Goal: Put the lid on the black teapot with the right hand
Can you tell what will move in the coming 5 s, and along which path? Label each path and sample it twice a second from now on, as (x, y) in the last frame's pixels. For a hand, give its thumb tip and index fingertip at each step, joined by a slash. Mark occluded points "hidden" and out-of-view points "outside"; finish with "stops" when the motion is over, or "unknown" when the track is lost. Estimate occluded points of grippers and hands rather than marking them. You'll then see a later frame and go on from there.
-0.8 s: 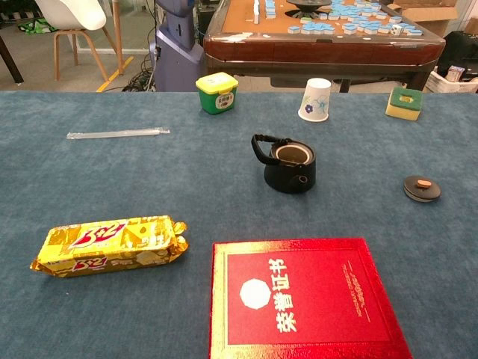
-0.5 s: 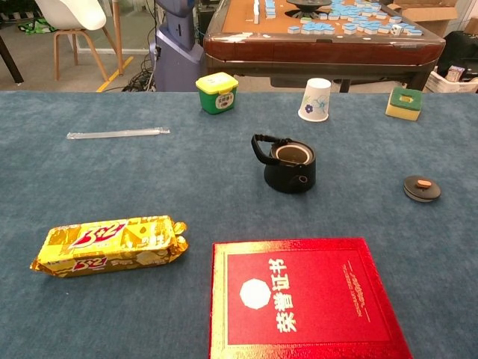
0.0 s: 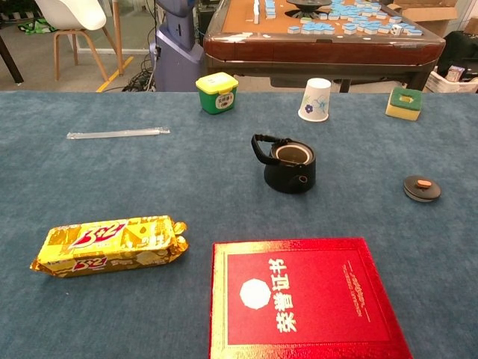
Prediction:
black teapot lid with orange knob: (422, 188) (422, 188) (422, 188) (422, 188) (422, 188) (422, 188) (422, 188) (422, 188) (425, 192) (423, 182) (397, 159)
right robot hand: outside outside outside (474, 186)/(443, 143) (455, 194)/(426, 153) (441, 202)/(412, 163) (437, 207)/(410, 169) (430, 207)/(407, 173) (429, 207)/(411, 179) (428, 197)/(409, 171) (401, 174)/(382, 146)

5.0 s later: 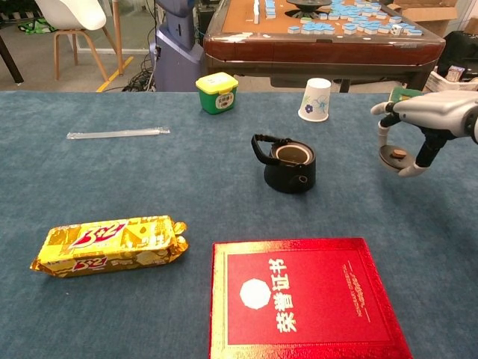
black teapot lid with orange knob: (397, 159) (365, 147) (334, 139) (311, 140) (297, 143) (296, 145) (294, 148) (293, 153) stops
right robot hand: (401, 174)/(382, 146) (370, 162)/(352, 135) (339, 154)/(322, 128) (316, 154)/(299, 128) (302, 158)/(286, 132) (301, 159)/(285, 133) (300, 160)/(284, 133) (302, 156)/(282, 127) (319, 139)/(298, 106) (365, 108)/(342, 68) outside

